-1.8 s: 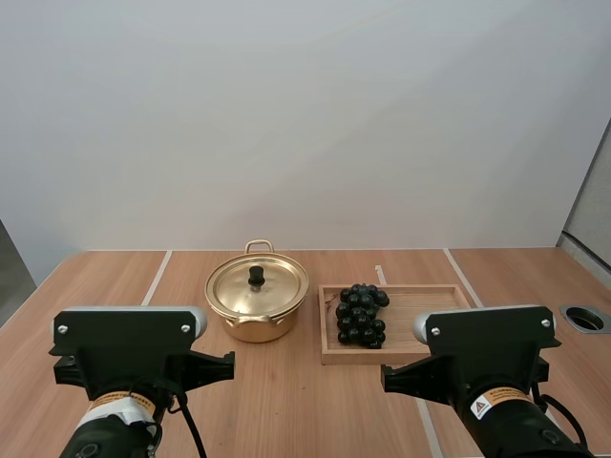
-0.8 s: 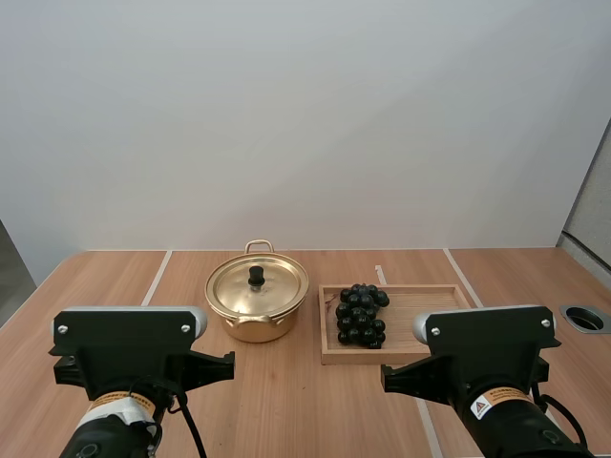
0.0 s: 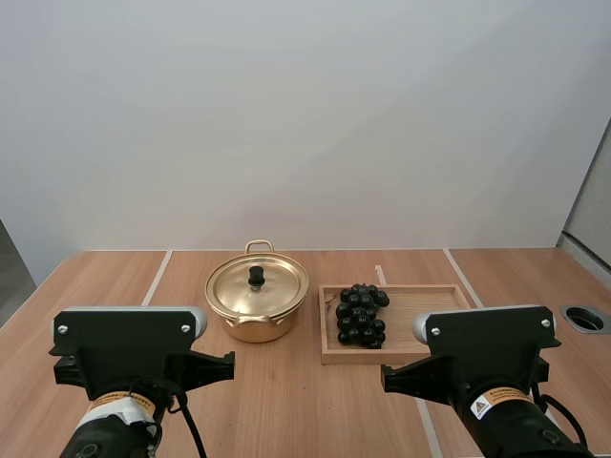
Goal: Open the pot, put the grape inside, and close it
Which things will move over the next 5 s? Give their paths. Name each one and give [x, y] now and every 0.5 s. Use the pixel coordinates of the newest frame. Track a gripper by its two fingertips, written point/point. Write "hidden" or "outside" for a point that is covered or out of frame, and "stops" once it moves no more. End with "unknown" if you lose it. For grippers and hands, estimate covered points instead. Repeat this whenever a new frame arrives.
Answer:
robot's left gripper: [171, 323]/[171, 323] [171, 323]/[171, 323] [161, 269]/[161, 269] [156, 203]/[156, 203] [170, 231]/[170, 231] [167, 235]/[167, 235] [185, 215]/[220, 239] [207, 210]/[247, 237] [237, 228]/[274, 247] [240, 246]/[273, 264] [242, 259]/[274, 276]
robot's right gripper: [435, 335]/[435, 335] [435, 335]/[435, 335] [449, 271]/[449, 271] [441, 207]/[441, 207] [430, 223]/[430, 223] [430, 222]/[430, 222] [411, 218]/[450, 204] [398, 218]/[447, 202] [371, 242]/[415, 228] [370, 245]/[413, 231] [366, 247]/[410, 235]

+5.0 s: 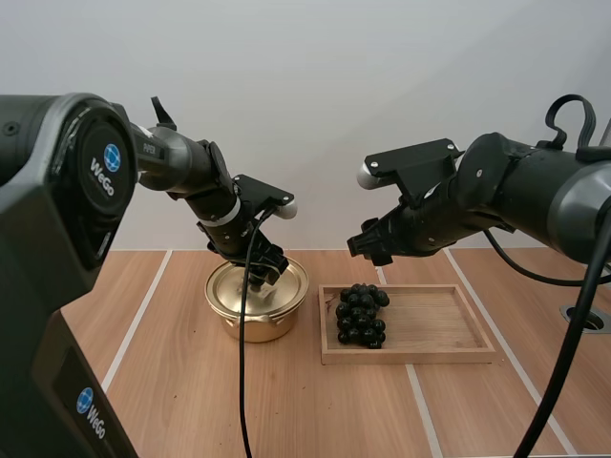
gold pot lid with black knob: [257, 284] [257, 284] [257, 273] [251, 224] [244, 172] [241, 152] [243, 155] [243, 155] [243, 155] [243, 155] [242, 150]
robot's left gripper: [242, 259]/[274, 276] [249, 268]/[268, 278] [254, 264]/[266, 270] [249, 202]/[262, 209] [238, 147]/[254, 157] [234, 131]/[251, 142] stops
robot's right gripper: [366, 247]/[410, 235] [365, 247]/[410, 235] [365, 250]/[409, 238] [363, 262]/[407, 251] [360, 284]/[401, 275] [352, 282]/[392, 277] [345, 294]/[383, 292] [341, 293]/[377, 293] [337, 300]/[371, 299] [338, 299]/[364, 299] [335, 293]/[358, 292]

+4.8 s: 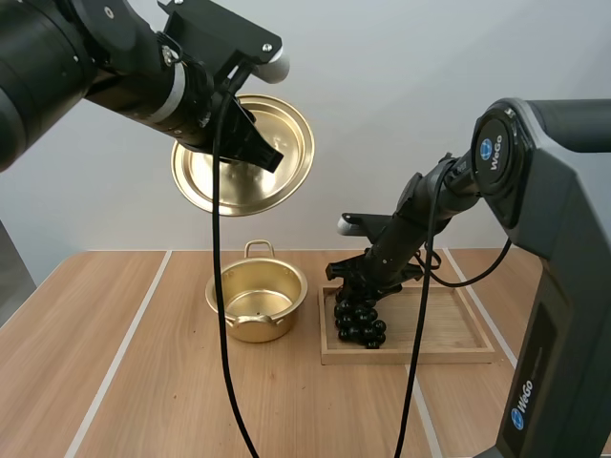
gold pot lid with black knob: [243, 155] [241, 142] [233, 92] [233, 94] [228, 33] [230, 10] [230, 12] [226, 13] [221, 13] stops
bunch of dark grapes: [358, 317] [349, 306] [346, 294] [341, 269] [335, 237] [287, 240] [257, 267] [257, 283] [255, 293] [257, 298] [259, 301]
robot's left gripper: [235, 133]/[252, 144] [232, 118]/[250, 129] [221, 70]/[242, 83] [222, 71]/[243, 84] [209, 2]/[234, 15] outside outside outside outside stops
robot's right gripper: [337, 299]/[362, 298] [336, 272]/[346, 272] [334, 259]/[344, 259] [333, 236]/[342, 236] [332, 213]/[341, 213] [281, 198]/[290, 197] [248, 237]/[257, 235] [248, 259]/[257, 257] [249, 272]/[257, 270] [252, 279]/[260, 277] [256, 288]/[263, 286]

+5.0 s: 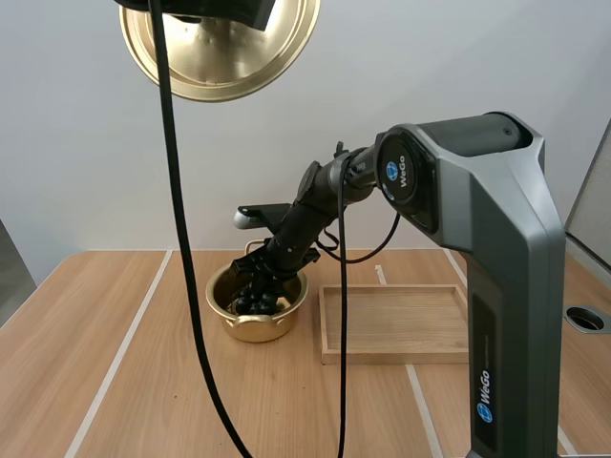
gold pot lid with black knob: [220, 13] [219, 14] [218, 15] [215, 16] [207, 17] [204, 18] [220, 80] [236, 173] [246, 232] [250, 268] [251, 280]
robot's left gripper: outside outside outside outside outside outside [207, 45]/[230, 57] [228, 153]/[245, 160] [240, 214]/[255, 220] [246, 253]/[259, 258] [247, 261]/[260, 266]
robot's right gripper: [256, 288]/[263, 286] [256, 289]/[264, 288] [241, 291]/[274, 284] [238, 263]/[272, 255] [242, 234]/[277, 224] [305, 198]/[307, 198] [401, 164]/[401, 164] [420, 159]/[420, 159] stops

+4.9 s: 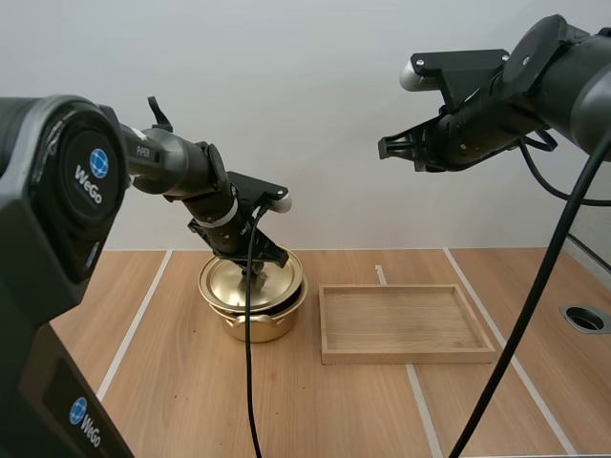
robot's left gripper: [247, 261]/[260, 266] [248, 265]/[261, 270] [252, 271]/[264, 276] [252, 271]/[265, 276] [242, 265]/[276, 279] [230, 166]/[270, 184] [228, 116]/[239, 121] [220, 85]/[220, 85] [186, 68]/[186, 68] [149, 182]/[149, 182] [166, 243]/[167, 243]
robot's right gripper: [420, 159]/[420, 159] [420, 159]/[420, 159] [419, 159]/[419, 159] [419, 159]/[419, 159] [419, 159]/[419, 159] [418, 159]/[418, 159] [416, 163]/[416, 163] [393, 170]/[393, 170] [397, 166]/[397, 166] [397, 228]/[397, 228] [395, 282]/[395, 282]

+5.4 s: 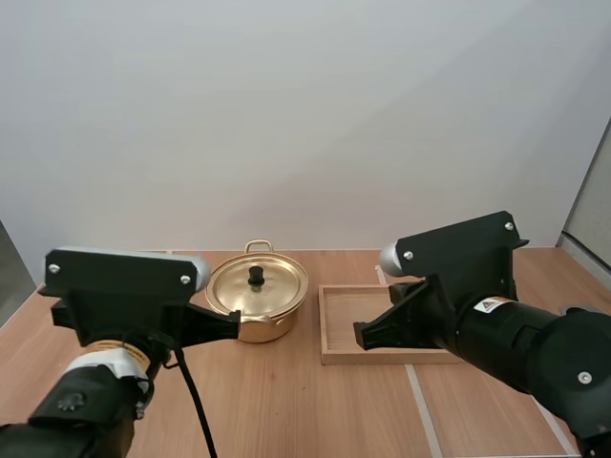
robot's left gripper: [177, 273]/[177, 273] [182, 304]/[182, 304] [182, 322]/[182, 322] [181, 321]/[182, 321] [176, 308]/[176, 308] [166, 309]/[166, 308] [166, 327]/[166, 327] stops
robot's right gripper: [397, 292]/[397, 292] [402, 283]/[402, 283] [412, 326]/[412, 326] [410, 325]/[410, 325] [414, 321]/[414, 321] [421, 333]/[421, 333] [412, 335]/[412, 335] [428, 337]/[428, 337] [443, 335]/[443, 335] stops

